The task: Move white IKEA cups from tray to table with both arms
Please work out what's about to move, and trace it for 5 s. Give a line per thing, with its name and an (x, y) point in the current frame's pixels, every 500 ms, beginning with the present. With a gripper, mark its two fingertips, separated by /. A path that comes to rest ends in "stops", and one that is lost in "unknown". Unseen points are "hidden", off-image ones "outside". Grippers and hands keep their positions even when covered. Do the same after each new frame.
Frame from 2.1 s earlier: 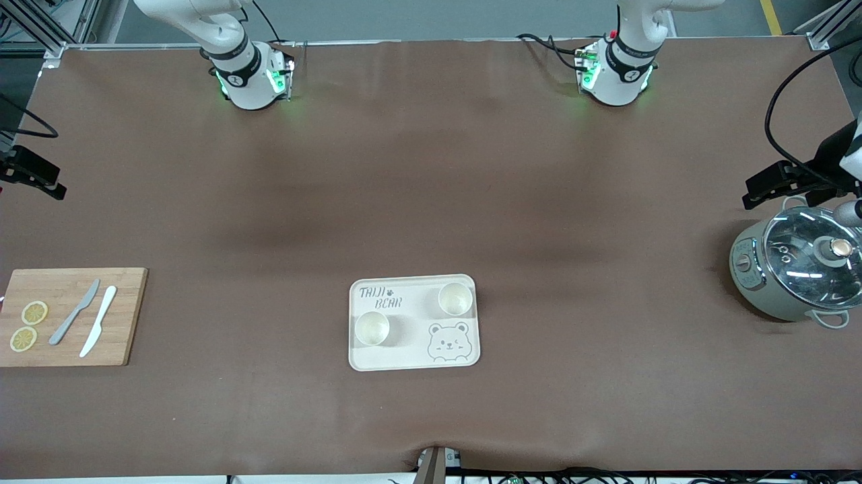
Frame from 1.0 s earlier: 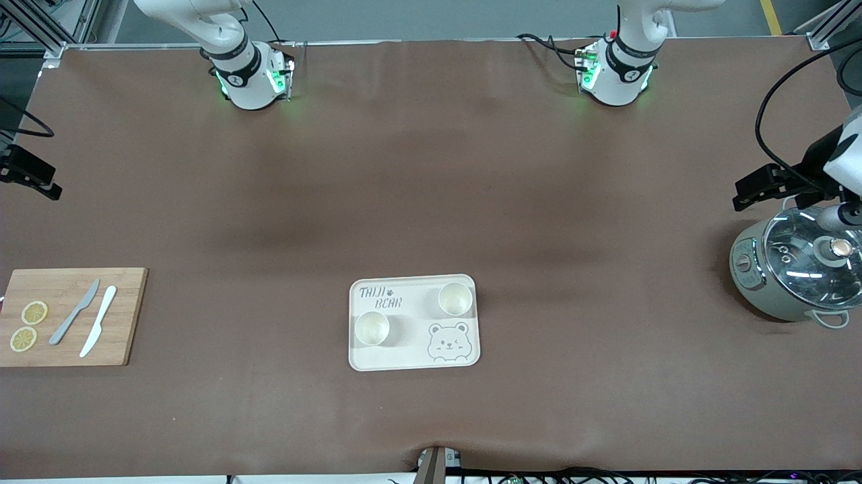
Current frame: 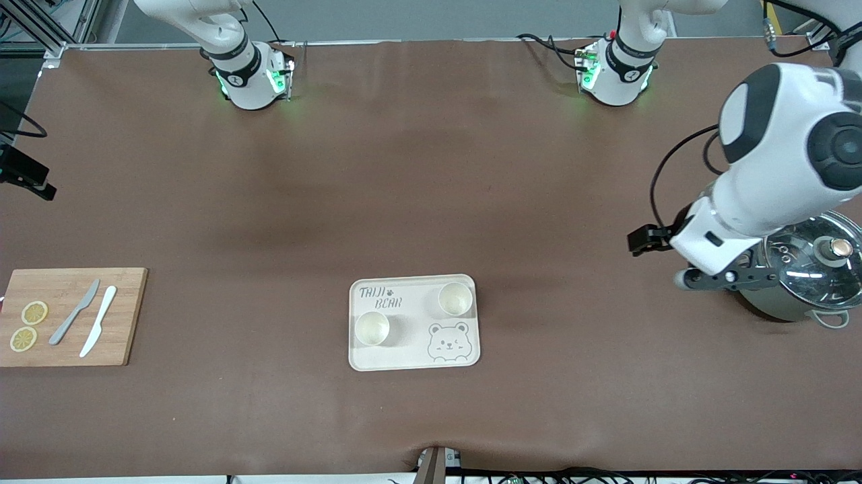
white cup: (455, 298) (455, 298) (455, 298) (455, 298) (455, 298) (455, 298) (455, 298) (455, 298) (466, 301) (487, 307) (529, 319)
robot's left gripper: (636, 251)/(687, 250) (582, 269)/(628, 263) (531, 282)/(573, 272) (482, 299)/(521, 288) (456, 298)/(494, 291) (451, 303)/(487, 297) (457, 304)/(479, 301) (467, 303)/(468, 303) (465, 308)/(466, 308) (494, 310)/(496, 309) (546, 323)/(547, 323)
robot's right gripper: outside/(52, 196) (41, 215)/(98, 211) (157, 285)/(208, 281) (246, 333)/(291, 334) (291, 341)/(333, 344) (312, 335)/(352, 336) (328, 330)/(366, 330) (334, 332)/(371, 332) (334, 332)/(371, 332) (341, 333)/(366, 334) (348, 334)/(359, 334)

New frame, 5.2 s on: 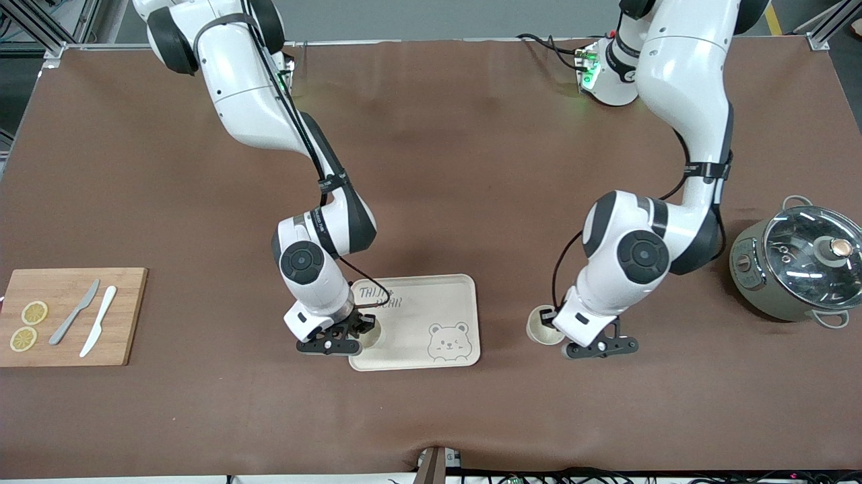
white cup: (365, 329) (366, 329) (358, 328) (314, 330) (261, 333) (230, 336) (217, 341) (218, 345) stops
white cup: (545, 324) (613, 335) (643, 335) stops
robot's left gripper: (558, 327)/(560, 327) (627, 338)/(628, 338) (659, 337)/(660, 337) (654, 339)/(655, 339) (648, 340)/(659, 340) (644, 345)/(681, 344) (662, 337)/(703, 336) (683, 303)/(728, 303) (705, 259)/(754, 258) (726, 231)/(778, 230) (735, 216)/(790, 216)
robot's right gripper: (351, 334)/(357, 334) (354, 335)/(355, 335) (350, 331)/(351, 331) (306, 334)/(307, 334) (242, 339)/(243, 338) (208, 340)/(209, 340) (201, 350)/(203, 349) (205, 354)/(206, 354) (208, 355)/(209, 355) (201, 360)/(222, 351) (180, 358)/(216, 341)

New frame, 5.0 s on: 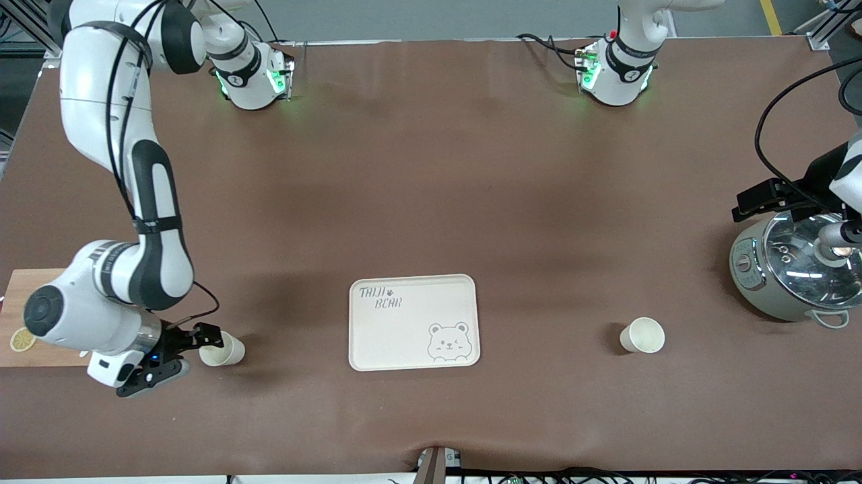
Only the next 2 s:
robot's right gripper: (183, 360)/(219, 343) (147, 321)/(187, 307) (110, 236)/(163, 229) (63, 189)/(118, 184) (47, 177)/(102, 174)

